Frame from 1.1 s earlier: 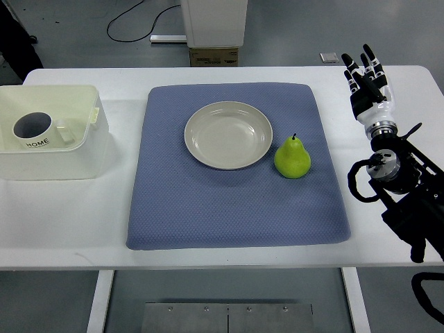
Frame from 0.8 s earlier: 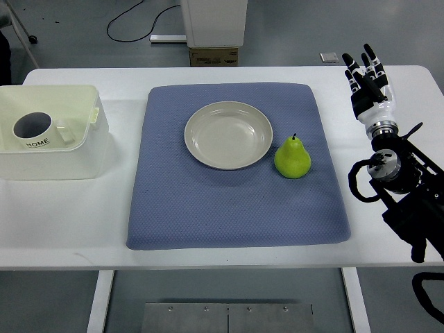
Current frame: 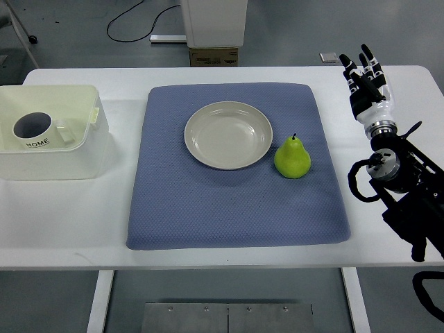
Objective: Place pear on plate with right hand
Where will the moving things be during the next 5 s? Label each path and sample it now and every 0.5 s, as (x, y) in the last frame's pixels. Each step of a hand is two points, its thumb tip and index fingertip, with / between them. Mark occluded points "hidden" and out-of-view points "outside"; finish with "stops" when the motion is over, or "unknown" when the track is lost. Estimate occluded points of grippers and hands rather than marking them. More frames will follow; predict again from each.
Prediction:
black and white robot hand: (342, 56)/(364, 46) (350, 52)/(373, 40) (359, 62)/(380, 46) (356, 85)/(375, 62) (334, 111)/(350, 82) (311, 128)/(327, 98) (295, 135)/(313, 104) (291, 134)/(308, 104) (287, 134)/(305, 105) (291, 135)/(306, 109) (282, 153)/(298, 124)

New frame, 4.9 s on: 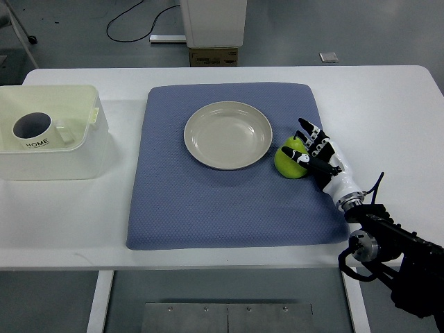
green pear: (292, 159) (296, 160) (297, 149) (303, 90) (262, 90) (257, 94) (257, 109) (256, 118) (255, 125) (254, 133) (254, 134)
black and white robot hand: (284, 148)/(300, 120) (278, 165)/(293, 135) (281, 151)/(291, 129) (286, 92)/(300, 67) (243, 94)/(257, 70) (238, 101)/(251, 76) (239, 114)/(252, 90) (238, 118)/(252, 92) (238, 119)/(252, 90) (238, 120)/(252, 88) (263, 115)/(278, 82)

